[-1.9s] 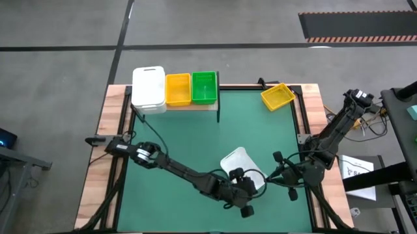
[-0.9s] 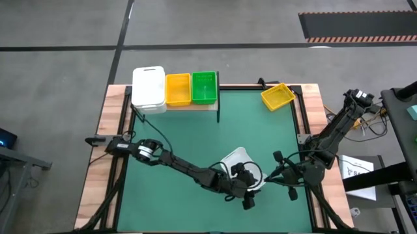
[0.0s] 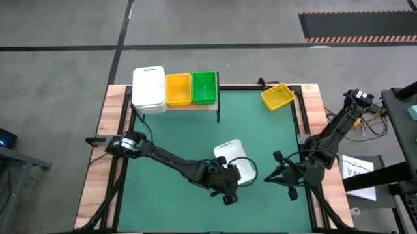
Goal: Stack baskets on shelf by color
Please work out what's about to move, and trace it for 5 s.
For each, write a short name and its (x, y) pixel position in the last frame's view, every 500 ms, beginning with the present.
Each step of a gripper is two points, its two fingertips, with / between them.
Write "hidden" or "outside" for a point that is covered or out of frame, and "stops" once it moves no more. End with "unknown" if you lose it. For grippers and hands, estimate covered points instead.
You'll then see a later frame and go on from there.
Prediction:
white plastic basket: (235, 162) (235, 162) (235, 162) (235, 162) (226, 155) (201, 137) (177, 119) (152, 99) (133, 83) (142, 79) (151, 75)
robot's left gripper: (237, 180)/(237, 181) (241, 190)/(241, 193) (245, 181)/(247, 190) (246, 181)/(247, 188) (242, 185)/(242, 185) (218, 189)/(218, 189) (183, 163)/(183, 163) (151, 118)/(151, 118) (140, 106)/(140, 106) (145, 103)/(145, 103) (159, 98)/(159, 98)
robot's right gripper: (265, 182)/(265, 182) (265, 182)/(265, 182) (265, 182)/(265, 182) (265, 182)/(265, 182) (265, 182)/(265, 182) (265, 183)/(265, 183) (262, 181)/(262, 181) (252, 165)/(252, 165) (249, 158)/(249, 158) stops

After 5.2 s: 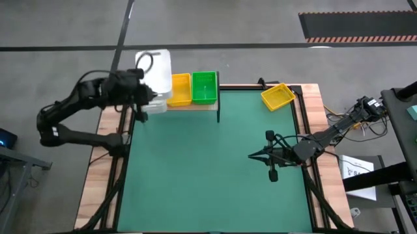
white plastic basket: (154, 75) (151, 79) (147, 80) stops
robot's left gripper: (157, 94)/(157, 94) (155, 93)/(155, 93) (148, 93)/(148, 93) (150, 95)/(150, 95) (151, 96)/(151, 97) (152, 92)/(153, 98) (156, 110)/(156, 111) (147, 106)/(147, 106) (163, 114)/(163, 114) (189, 147)/(189, 147) (180, 140)/(180, 140)
robot's right gripper: (248, 157)/(248, 157) (248, 157)/(248, 157) (248, 157)/(248, 157) (248, 157)/(248, 157) (248, 157)/(248, 157) (248, 157)/(248, 157) (248, 155)/(248, 155) (247, 154)/(247, 154) (246, 150)/(246, 150) (245, 122)/(245, 122) (261, 105)/(261, 105)

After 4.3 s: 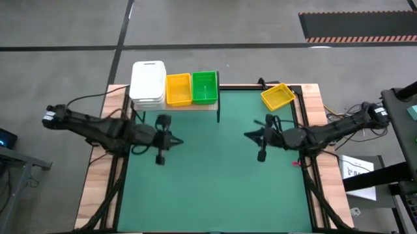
yellow plastic basket: (278, 97) (278, 97) (278, 97) (278, 97) (274, 91) (252, 84) (205, 93) (184, 83) (180, 82) (179, 88) (179, 90)
robot's left gripper: (182, 139)/(182, 139) (185, 144)/(185, 144) (177, 137)/(177, 137) (178, 138)/(178, 138) (170, 126)/(170, 126) (161, 121)/(161, 121) (152, 121)/(152, 121) (146, 119)/(146, 119) stops
robot's right gripper: (244, 135)/(244, 135) (256, 107)/(256, 107) (267, 101)/(268, 101) (263, 103)/(267, 102) (267, 100)/(267, 100) (248, 97)/(248, 97) (207, 113)/(207, 113) (186, 100)/(186, 100) (183, 94)/(183, 94) (182, 96)/(182, 93) (177, 96)/(177, 94)

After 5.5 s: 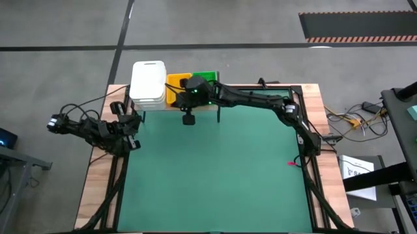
robot's right gripper: (173, 105)/(173, 105) (172, 103)/(172, 103) (172, 103)/(172, 103) (178, 87)/(178, 87) (188, 89)/(188, 89) (185, 89)/(185, 89) (184, 95)/(184, 95) (183, 97)/(183, 97) (187, 89)/(187, 89) (203, 92)/(203, 92) (204, 98)/(204, 98)

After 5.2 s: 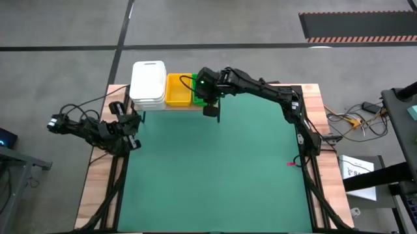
robot's left gripper: (144, 118)/(144, 118) (144, 118)/(144, 118) (145, 119)/(145, 119) (158, 160)/(158, 160) (156, 156)/(156, 156) (155, 154)/(155, 154) (162, 148)/(162, 148) stops
robot's right gripper: (204, 98)/(204, 98) (203, 99)/(203, 99) (200, 101)/(200, 101) (211, 132)/(211, 132) (227, 131)/(227, 131) (250, 122)/(250, 122) (262, 122)/(262, 122) (267, 126)/(267, 126) (262, 135)/(262, 135) stops

